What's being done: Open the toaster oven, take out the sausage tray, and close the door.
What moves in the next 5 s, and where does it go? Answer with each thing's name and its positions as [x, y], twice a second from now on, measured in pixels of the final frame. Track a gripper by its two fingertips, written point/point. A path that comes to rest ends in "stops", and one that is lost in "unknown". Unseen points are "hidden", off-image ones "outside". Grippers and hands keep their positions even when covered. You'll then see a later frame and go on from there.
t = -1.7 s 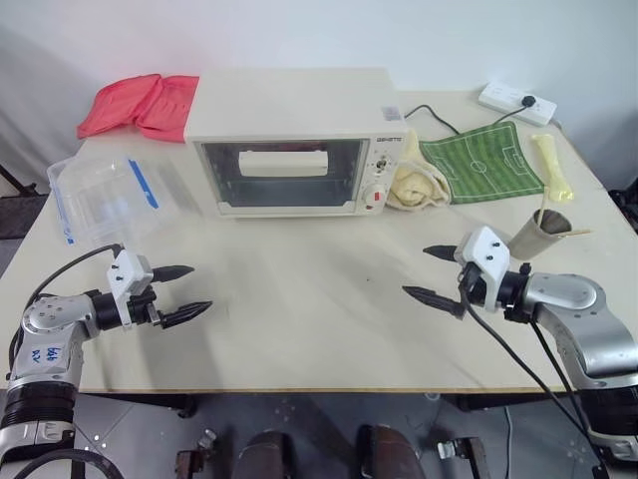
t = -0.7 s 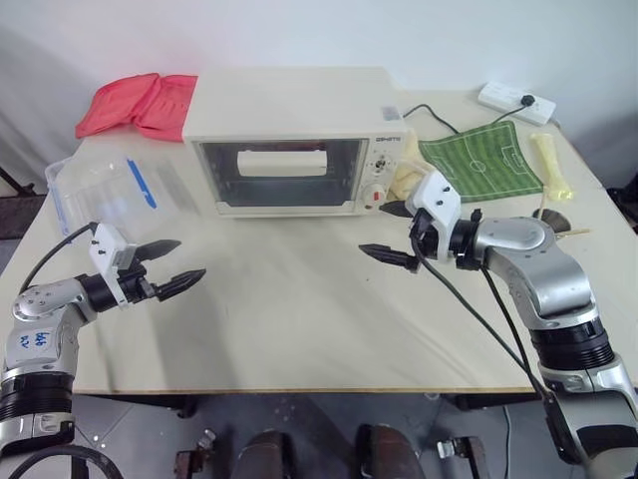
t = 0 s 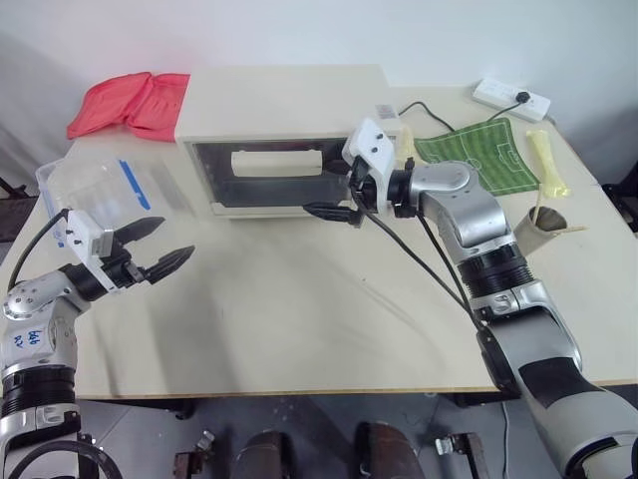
glass oven door with white handle: [276, 176] [273, 185] [270, 195] [270, 208] [277, 226] [284, 244] [284, 247] [280, 248] stops
left gripper: [165, 219]/[195, 246] [166, 200]/[185, 218] [167, 181]/[175, 190] [186, 188]/[190, 192] [207, 215]/[211, 219] [229, 243]/[232, 246] [232, 233]/[237, 239] [228, 212]/[246, 230] [197, 205]/[232, 224] [181, 205]/[219, 221] [183, 189]/[221, 207]
right gripper: [322, 166]/[302, 208] [317, 181]/[297, 228] [313, 196]/[293, 249] [322, 210]/[304, 264] [352, 221]/[339, 272] [383, 231]/[375, 280] [337, 197]/[329, 233] [286, 178]/[283, 202] [291, 172]/[287, 195] [291, 173]/[290, 182] [288, 178]/[288, 183]

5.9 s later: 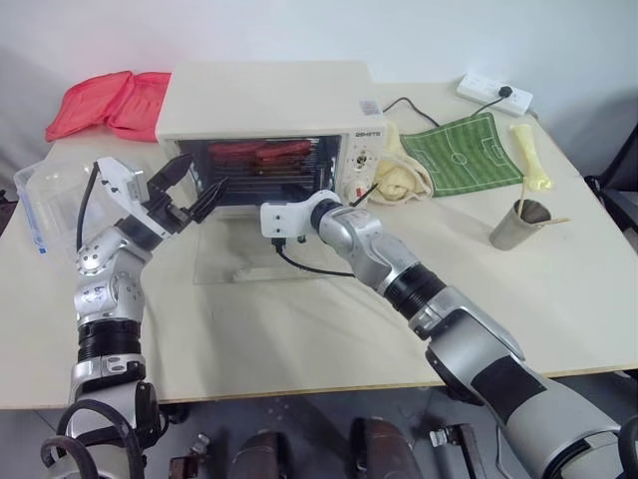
glass oven door with white handle: [269, 249] [270, 245] [270, 242] [270, 242] [272, 241] [276, 241] [281, 241] stops
metal tray with sausages: [263, 168] [265, 179] [267, 190] [268, 202] [273, 212] [276, 220] [265, 223] [268, 225] [279, 239] [290, 252] [283, 255]
left gripper: [192, 155]/[229, 178] [198, 152]/[233, 175] [201, 151]/[236, 174] [201, 152]/[235, 174] [187, 175]/[215, 190] [177, 210]/[193, 218] [212, 232]/[206, 247] [217, 237]/[213, 247] [231, 250]/[227, 258] [245, 262]/[241, 269] [237, 267]/[234, 274]
right gripper: [283, 187]/[283, 192] [283, 201]/[284, 206] [286, 213]/[287, 218] [289, 225]/[290, 230] [295, 233]/[296, 239] [300, 240]/[302, 246] [293, 242]/[295, 247] [296, 244]/[298, 251] [298, 254]/[300, 269] [301, 264]/[302, 286] [313, 259]/[321, 308]

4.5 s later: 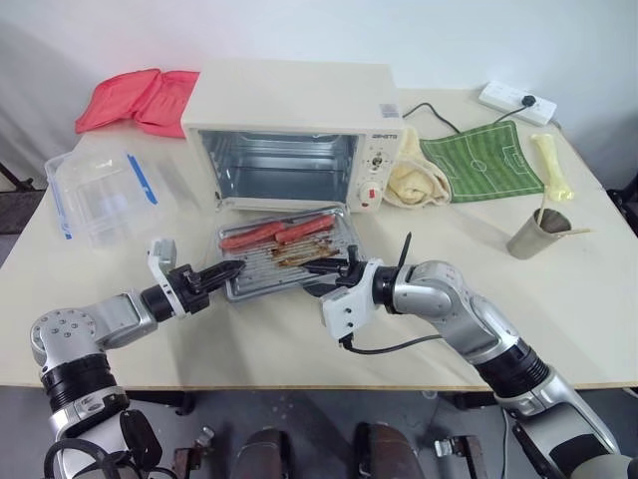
glass oven door with white handle: [281, 241] [282, 241] [281, 241] [281, 241] [281, 233] [276, 195] [275, 169] [273, 170] [275, 168] [277, 168] [270, 169]
metal tray with sausages: [290, 252] [283, 255] [239, 261] [170, 259] [111, 268] [100, 284] [184, 289] [270, 275] [315, 281] [321, 282] [314, 287]
left gripper: [245, 262]/[241, 269] [237, 267]/[234, 274] [193, 280]/[191, 287] [134, 287]/[133, 293] [80, 304]/[82, 310] [67, 321]/[70, 327] [145, 314]/[146, 321] [223, 285]/[220, 291] [268, 280]/[265, 285] [273, 272]/[267, 281] [264, 267]/[253, 283]
right gripper: [301, 264]/[302, 286] [313, 259]/[321, 308] [369, 249]/[370, 290] [367, 267]/[367, 276] [345, 261]/[345, 264] [326, 209]/[326, 212] [328, 147]/[329, 151] [373, 245]/[374, 249] [408, 244]/[400, 274] [433, 224]/[417, 267] [433, 224]/[416, 267]

